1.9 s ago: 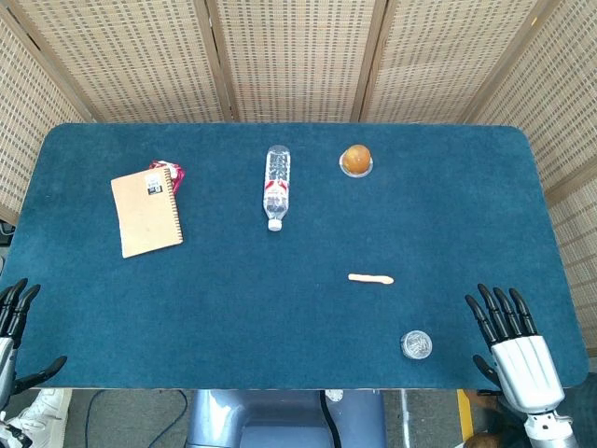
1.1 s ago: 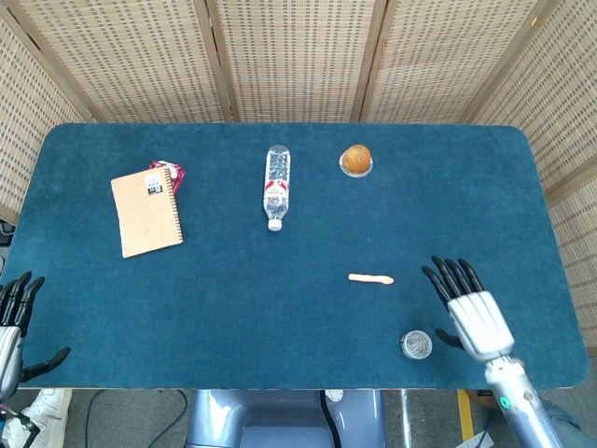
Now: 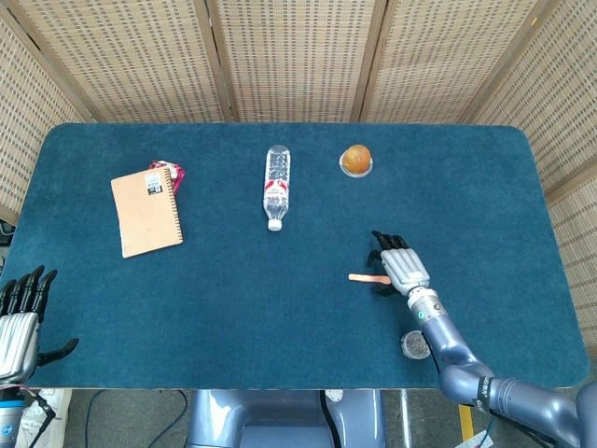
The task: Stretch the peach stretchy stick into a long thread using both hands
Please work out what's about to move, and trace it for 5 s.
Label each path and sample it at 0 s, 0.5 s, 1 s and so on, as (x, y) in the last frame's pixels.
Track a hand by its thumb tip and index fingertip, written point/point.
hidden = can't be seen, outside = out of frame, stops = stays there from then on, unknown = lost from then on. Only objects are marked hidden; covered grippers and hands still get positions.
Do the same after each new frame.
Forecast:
peach stretchy stick: (371, 278) (371, 278) (371, 278) (370, 276) (356, 273) (318, 264) (284, 259) (274, 263) (276, 264) (279, 265) (283, 264)
left robot hand: (77, 340)/(56, 271) (77, 340)/(55, 271) (76, 340)/(54, 271) (77, 339)/(56, 270) (76, 328)/(56, 258) (93, 296)/(86, 229) (157, 268)/(168, 221) (219, 263)/(233, 233) (251, 269)/(264, 242) (269, 272)/(281, 250) (274, 271)/(285, 253)
right robot hand: (376, 288)/(368, 264) (373, 287)/(370, 271) (370, 284)/(368, 273) (369, 283)/(366, 271) (356, 279)/(353, 268) (319, 270)/(316, 260) (283, 265)/(281, 255) (274, 267)/(273, 258) (276, 269)/(274, 259) (279, 269)/(277, 259) (282, 269)/(280, 259)

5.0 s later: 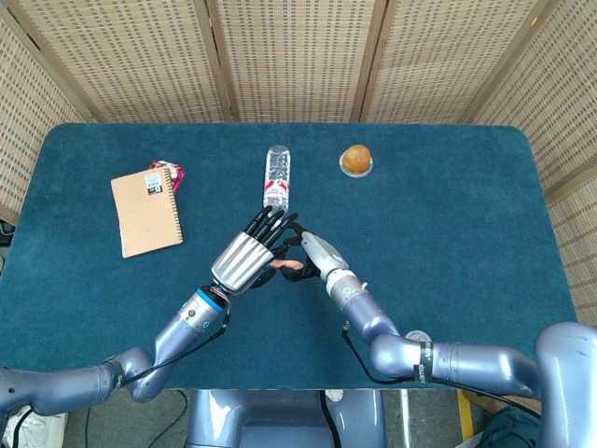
peach stretchy stick: (283, 264) (284, 265) (284, 264) (285, 265) (287, 264) (288, 262) (287, 258) (278, 246) (250, 229) (219, 219) (218, 219)
left robot hand: (274, 271)/(285, 253) (277, 269)/(284, 258) (278, 269)/(282, 260) (277, 272)/(281, 263) (275, 272)/(279, 264) (270, 268)/(274, 260) (259, 261)/(263, 252) (225, 241)/(228, 232) (157, 214)/(158, 204) (80, 198)/(79, 188) (41, 194)/(38, 184)
right robot hand: (282, 269)/(280, 259) (283, 270)/(281, 259) (284, 270)/(283, 259) (285, 270)/(283, 260) (286, 269)/(284, 259) (289, 267)/(288, 258) (299, 264)/(298, 255) (317, 260)/(316, 250) (334, 256)/(333, 246) (351, 253)/(350, 245) (390, 258)/(389, 248)

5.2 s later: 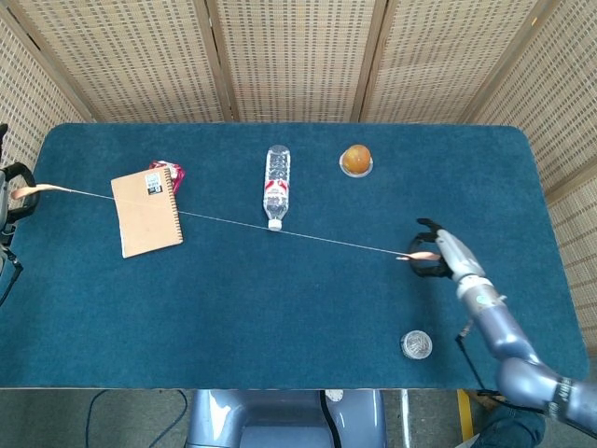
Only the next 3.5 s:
peach stretchy stick: (226, 221) (264, 234) (289, 245) (308, 256) (253, 218) (87, 114) (118, 139) (135, 172)
left robot hand: (36, 193)/(33, 184) (55, 178)/(51, 169) (74, 155)/(70, 146) (75, 133)/(72, 124) (71, 112)/(67, 104) (89, 118)/(84, 110) (120, 143)/(117, 134) (138, 177)/(136, 168)
right robot hand: (411, 261)/(410, 251) (463, 302)/(461, 292) (495, 343)/(493, 334) (522, 384)/(520, 374) (541, 402)/(538, 392) (541, 393)/(539, 384) (486, 330)/(484, 320) (439, 277)/(437, 268)

